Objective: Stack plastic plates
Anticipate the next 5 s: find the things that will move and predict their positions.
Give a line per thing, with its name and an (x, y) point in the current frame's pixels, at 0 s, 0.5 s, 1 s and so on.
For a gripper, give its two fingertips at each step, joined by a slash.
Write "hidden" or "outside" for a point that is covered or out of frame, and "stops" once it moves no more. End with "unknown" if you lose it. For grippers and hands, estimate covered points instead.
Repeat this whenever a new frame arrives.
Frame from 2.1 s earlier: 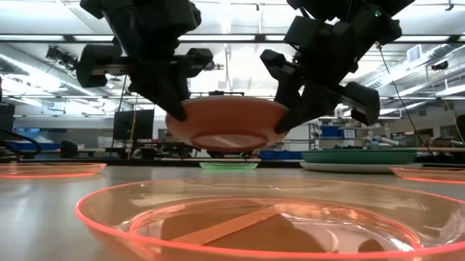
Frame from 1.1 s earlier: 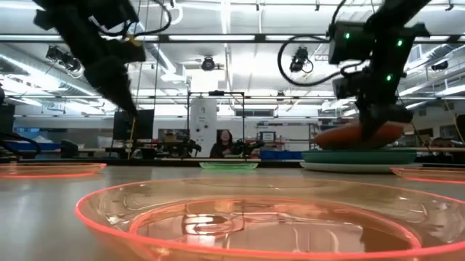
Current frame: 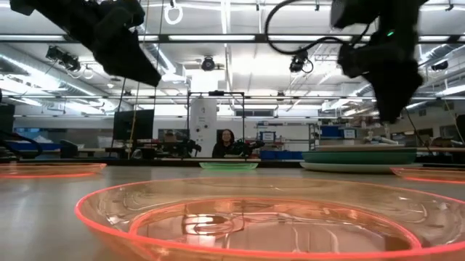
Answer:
translucent orange plate: (437, 175) (437, 175) (437, 175) (413, 138) (371, 123) hidden hidden hidden hidden hidden hidden
translucent orange plate: (280, 223) (280, 223) (280, 223) (280, 223) (280, 223) (280, 223) (280, 223) (280, 223) (280, 223) (278, 184) (277, 136)
robot's left gripper: (158, 84)/(161, 79) (163, 79)/(168, 73) (164, 78)/(168, 72) (164, 75)/(168, 68) (165, 67)/(168, 59) (158, 52)/(158, 39) (154, 45)/(152, 30) outside outside stops
robot's right gripper: (383, 122)/(392, 124) (431, 165)/(440, 157) (437, 183)/(442, 174) (409, 135)/(409, 135) (350, 112)/(350, 112) (349, 146)/(349, 146) (335, 119)/(338, 116) (313, 110)/(324, 118) (330, 173)/(349, 193) (339, 190)/(355, 207) (316, 175)/(317, 176)

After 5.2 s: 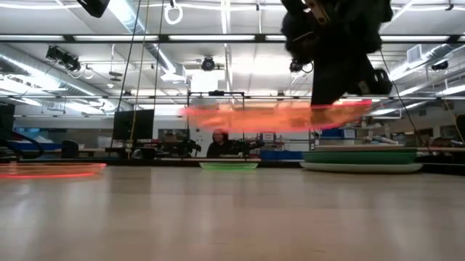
translucent orange plate: (276, 116) (309, 129) (342, 142) hidden hidden hidden hidden hidden hidden hidden hidden
robot's left gripper: outside outside outside outside outside outside (90, 47)/(79, 31) (85, 134)/(93, 133) (95, 157)/(106, 162) (87, 162)/(100, 170) (84, 168)/(92, 172)
robot's right gripper: (314, 112)/(315, 113) (382, 99)/(382, 99) (376, 142)/(376, 142) (381, 148)/(384, 150) (363, 115)/(370, 121) (350, 90)/(357, 95) (349, 104)/(356, 107) (342, 116)/(349, 118) stops

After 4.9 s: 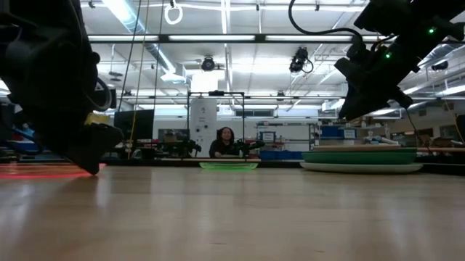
translucent orange plate: (48, 170) (67, 160) (172, 118) (194, 125) (216, 132) (213, 141) (218, 139) (218, 141) (216, 142) (263, 125) (335, 105)
robot's left gripper: (84, 167)/(95, 172) (90, 163)/(90, 163) (166, 104)/(165, 104) (178, 76)/(178, 76) (196, 117)/(196, 117) (196, 118)/(196, 118) (198, 115)/(197, 115) (197, 115)/(196, 115) (197, 114)/(196, 115) (186, 88)/(174, 82) outside
robot's right gripper: (339, 116)/(346, 119) (333, 105)/(338, 108) outside (287, 41)/(278, 40) (281, 129)/(266, 112) (260, 134)/(254, 123) (253, 131)/(247, 120) (248, 145)/(242, 134) (247, 143)/(244, 139) (259, 132)/(259, 132) (341, 94)/(341, 94)

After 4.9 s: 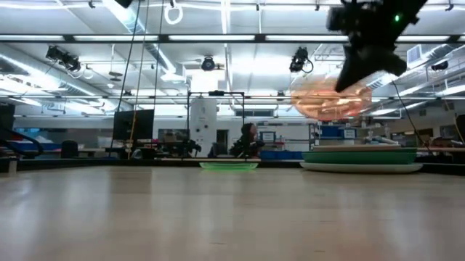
translucent orange plate: (331, 100) (357, 135) (360, 141) (358, 142) hidden hidden hidden hidden hidden hidden hidden
translucent green plate: (228, 166) (228, 166) (228, 166) (228, 166) (228, 166) (228, 166) (228, 166) (229, 166) (234, 165) (267, 147) (329, 114)
robot's left gripper: outside (150, 13)/(139, 0) (156, 25)/(151, 15) (157, 20)/(151, 9) (157, 16)/(151, 4) outside outside outside outside outside outside
robot's right gripper: (335, 90)/(335, 90) (355, 131)/(355, 131) (354, 140)/(354, 140) (351, 141)/(352, 137) (338, 122)/(343, 117) (262, 121)/(268, 119) (235, 165)/(237, 157) (232, 169)/(234, 163) (236, 168)/(236, 168) (240, 141)/(240, 141) (316, 96)/(316, 96)

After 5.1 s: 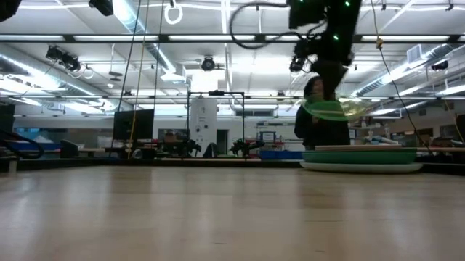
translucent green plate: (337, 109) (358, 141) hidden hidden hidden hidden hidden hidden hidden hidden hidden
robot's left gripper: outside outside outside (156, 36)/(154, 25) (140, 53)/(136, 44) (135, 67)/(131, 60) (133, 77)/(131, 70) (119, 59)/(108, 51) (124, 57)/(118, 51) stops
robot's right gripper: (324, 98)/(324, 98) (348, 139)/(349, 138) (329, 115)/(333, 114) (310, 91)/(309, 94) (350, 86)/(350, 86) (367, 56)/(367, 56) (395, 28)/(395, 28) (399, 41)/(397, 43) stops

